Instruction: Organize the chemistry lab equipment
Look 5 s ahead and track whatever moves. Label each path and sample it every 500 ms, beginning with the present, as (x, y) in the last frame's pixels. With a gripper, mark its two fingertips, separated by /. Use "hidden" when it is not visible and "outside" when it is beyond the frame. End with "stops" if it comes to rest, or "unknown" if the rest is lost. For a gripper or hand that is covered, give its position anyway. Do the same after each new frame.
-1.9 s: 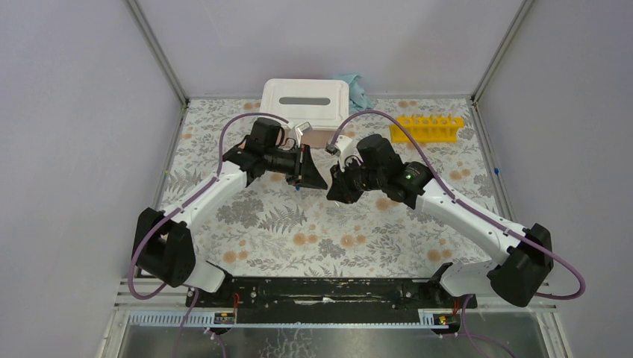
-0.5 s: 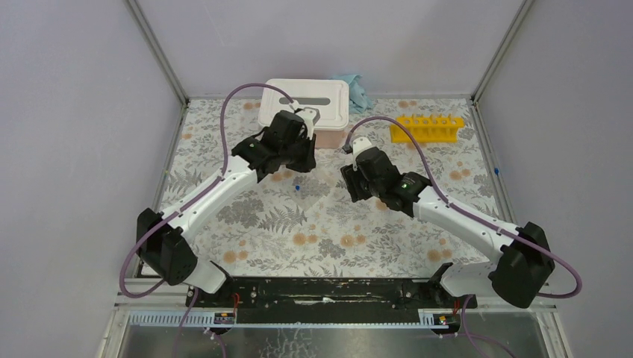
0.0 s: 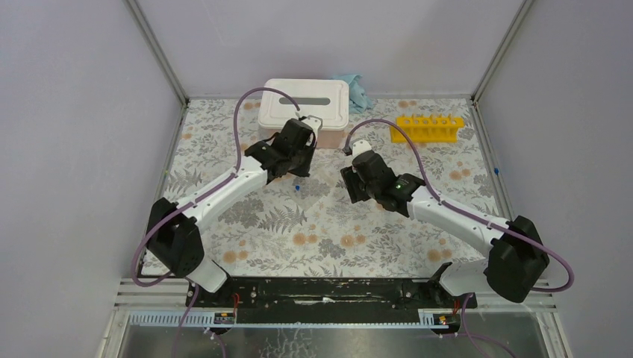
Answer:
robot's left gripper: (304, 167)/(307, 168) (305, 174)/(307, 175) (307, 172)/(310, 173) (307, 174)/(309, 175) (307, 173)/(310, 175) (307, 173)/(310, 174) (302, 179)/(305, 180) (297, 182)/(299, 183) (296, 181)/(298, 182) (293, 185)/(295, 186) (291, 186)/(294, 187)

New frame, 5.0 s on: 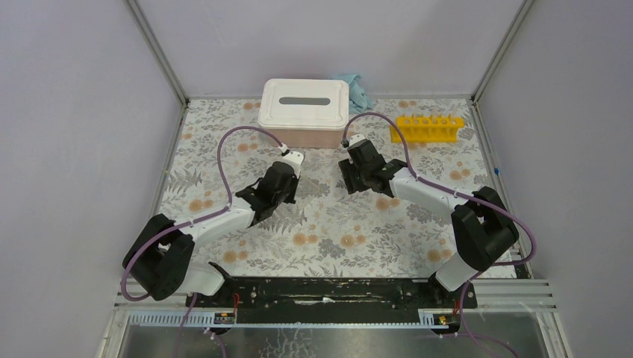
clear test tube with blue cap: hidden hidden hidden hidden hidden hidden hidden (353, 174) (339, 185) (334, 193) (332, 195)
robot's left gripper: (291, 186)/(294, 187) (286, 184)/(295, 187) (283, 176)/(296, 180) (284, 161)/(301, 166) (284, 165)/(301, 170) (284, 165)/(301, 170) (288, 164)/(308, 170) (305, 170)/(322, 173) (318, 178)/(332, 178) (323, 186)/(334, 183) (327, 191)/(334, 189)
robot's right gripper: (349, 185)/(363, 180) (349, 185)/(362, 180) (349, 182)/(364, 177) (369, 171)/(385, 169) (373, 172)/(388, 171) (376, 175)/(379, 174) (377, 178)/(378, 178) (353, 179)/(354, 179) (344, 194)/(345, 193) (339, 202)/(340, 201) (339, 203)/(339, 202)

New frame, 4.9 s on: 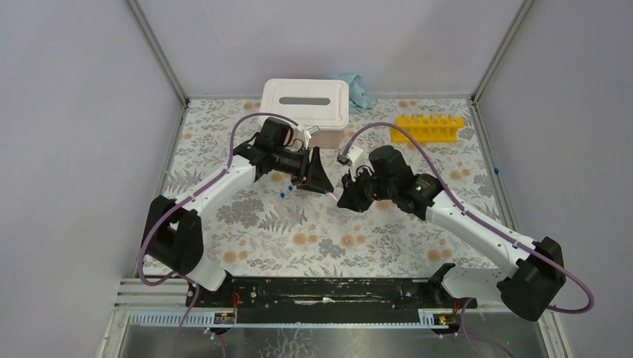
robot's left gripper: (327, 190)/(334, 188) (329, 192)/(334, 190) (329, 190)/(330, 189) (324, 183)/(326, 183) (305, 170)/(307, 171) (298, 171)/(300, 172) (296, 175)/(298, 176) stops
robot's right gripper: (339, 203)/(339, 202) (337, 203)/(337, 202) (335, 202)/(335, 201) (332, 202)/(338, 194) (336, 193)/(346, 184) (342, 187)/(356, 179) (344, 188)/(363, 179) stops

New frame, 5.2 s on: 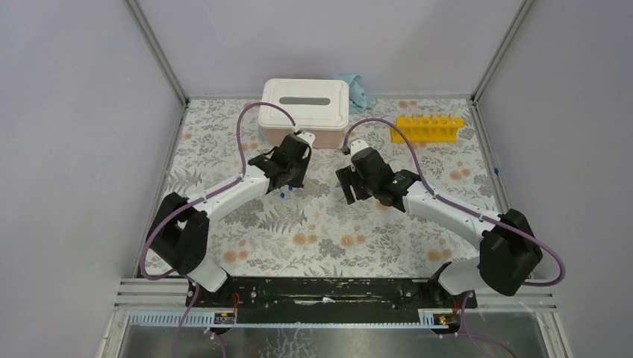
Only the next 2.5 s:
robot's left gripper: (297, 178)/(300, 179) (297, 179)/(299, 180) (296, 181)/(300, 182) (293, 181)/(303, 185) (290, 169)/(305, 174) (258, 152)/(287, 156)
robot's right gripper: (347, 192)/(366, 183) (347, 193)/(366, 183) (347, 193)/(367, 184) (348, 193)/(367, 183) (347, 186)/(366, 177) (360, 169)/(383, 163)

